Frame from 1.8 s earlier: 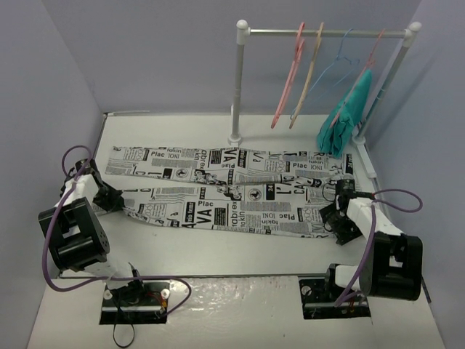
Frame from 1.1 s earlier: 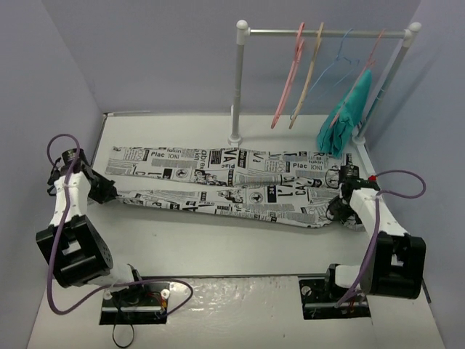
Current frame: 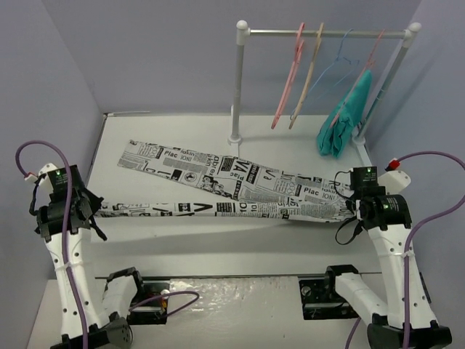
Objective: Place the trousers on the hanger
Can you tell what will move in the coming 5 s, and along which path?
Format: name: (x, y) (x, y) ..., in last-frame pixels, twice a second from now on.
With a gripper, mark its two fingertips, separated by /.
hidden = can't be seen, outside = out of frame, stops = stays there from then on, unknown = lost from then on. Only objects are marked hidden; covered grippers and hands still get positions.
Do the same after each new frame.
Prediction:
newspaper-print trousers: (235, 188) (241, 186) (243, 187) (247, 184) (243, 182) (241, 181) (239, 180) (238, 180) (239, 180) (240, 181) (242, 190)
robot's left gripper: (91, 206)/(91, 206) (105, 187)/(105, 187) (112, 168)/(112, 168) (122, 157)/(122, 157) (116, 147)/(116, 147) (118, 139)/(118, 139) (104, 142)/(122, 132) (95, 149)/(109, 138) (126, 151)/(133, 147) (127, 158)/(130, 156) (117, 194)/(119, 193)
robot's right gripper: (358, 206)/(359, 207) (345, 196)/(345, 197) (341, 194)/(341, 195) (337, 182)/(339, 183) (345, 168)/(358, 177) (333, 178)/(346, 187) (311, 181)/(326, 188) (281, 188)/(295, 192) (271, 190)/(276, 191) (278, 197)/(284, 199) (304, 203)/(311, 206)

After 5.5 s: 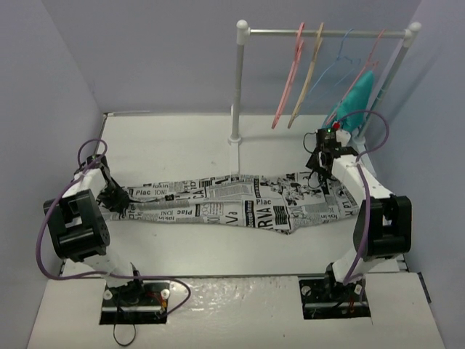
newspaper-print trousers: (243, 202) (248, 202) (253, 202) stops
robot's left gripper: (122, 210)/(126, 207) (126, 211)/(130, 207) (134, 208)/(138, 205) (118, 199)/(128, 191) (113, 204)/(123, 196) (107, 196)/(116, 189) (111, 197)/(119, 190) (113, 195)/(117, 192) (115, 194)/(115, 194) (107, 189)/(107, 189) (105, 213)/(112, 207)
robot's right gripper: (312, 168)/(319, 171) (303, 185)/(309, 187) (325, 184)/(331, 189) (284, 182)/(295, 184) (270, 195)/(288, 194) (268, 193)/(286, 191) (268, 194)/(285, 192) (268, 194)/(285, 192) (268, 194)/(285, 192) (267, 194)/(285, 192) (264, 192)/(280, 189)

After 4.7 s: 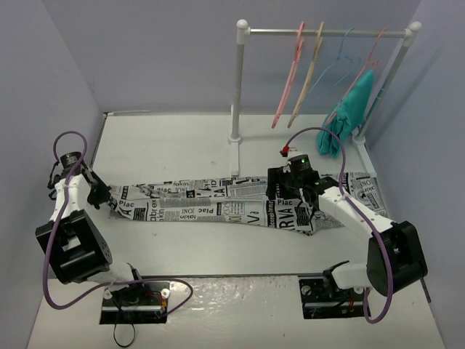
robot's left gripper: (108, 200)/(108, 200) (112, 190)/(121, 184) (187, 178)/(194, 181) (199, 184)/(205, 188) (202, 191)/(205, 193) (203, 186)/(203, 186) (202, 180)/(202, 180) (197, 177)/(199, 179) (175, 164)/(192, 168) (174, 194)/(191, 194) (170, 195)/(186, 192)
robot's right gripper: (267, 194)/(284, 192) (257, 193)/(272, 188) (261, 194)/(278, 189) (267, 197)/(284, 193) (268, 197)/(285, 193) (268, 197)/(286, 193) (270, 197)/(288, 193) (272, 197)/(291, 195) (281, 194)/(292, 195) (282, 183)/(286, 185) (286, 167)/(291, 170)

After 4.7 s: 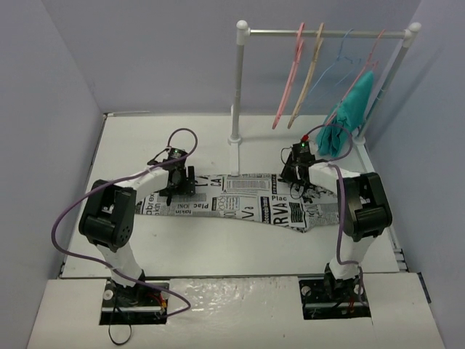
robot's left gripper: (173, 195)/(189, 194) (169, 194)/(185, 192) (160, 192)/(176, 188) (148, 193)/(164, 186) (125, 186)/(142, 175) (110, 199)/(128, 184) (122, 205)/(139, 189) (125, 204)/(140, 189) (122, 202)/(137, 187) (129, 180)/(138, 172) (128, 185)/(131, 183)
robot's right gripper: (284, 176)/(289, 178) (285, 166)/(292, 169) (298, 196)/(307, 200) (292, 206)/(302, 212) (285, 194)/(308, 203) (309, 185)/(331, 196) (323, 185)/(337, 199) (343, 182)/(353, 197) (341, 185)/(353, 200) (336, 187)/(349, 201) (340, 184)/(352, 199)

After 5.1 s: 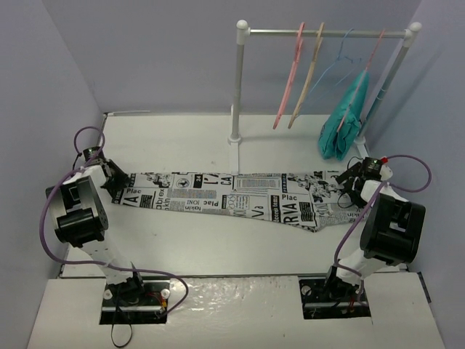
newspaper-print trousers: (259, 197) (258, 197) (258, 197) (258, 197) (258, 197) (259, 197) (250, 197) (189, 186) (208, 197) (220, 199) (231, 200)
robot's left gripper: (126, 186)/(128, 183) (118, 187)/(127, 178) (105, 198)/(122, 184) (109, 204)/(126, 190) (115, 198)/(132, 187) (126, 194)/(131, 191) (122, 190)/(122, 189) (68, 120)/(68, 120) (143, 128)/(144, 128) (222, 147)/(222, 147) (251, 163)/(252, 163)
robot's right gripper: (340, 184)/(352, 199) (331, 185)/(347, 201) (327, 183)/(347, 199) (311, 187)/(333, 200) (310, 188)/(331, 200) (310, 188)/(332, 200) (312, 185)/(334, 197) (313, 175)/(335, 186) (308, 175)/(331, 185) (311, 158)/(335, 165) (313, 158)/(337, 165)

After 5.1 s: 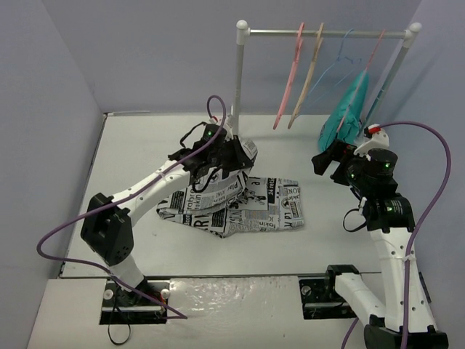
robot's left gripper: (253, 164)/(253, 164) (266, 172)/(267, 172) (276, 185)/(276, 185) (282, 198)/(294, 199) (220, 184)/(230, 185) (176, 187)/(181, 186) (182, 197)/(183, 197) (182, 173)/(185, 171) (184, 179)/(185, 178) (174, 192)/(175, 191) (174, 213)/(174, 213)
robot's right gripper: (313, 158)/(337, 165) (313, 158)/(337, 165) (312, 161)/(337, 168) (311, 165)/(335, 172) (299, 183)/(305, 185) (278, 200)/(278, 200) (295, 199)/(295, 199) (296, 170)/(296, 170) (287, 188)/(287, 188) (290, 185)/(290, 185) (291, 186)/(291, 186)

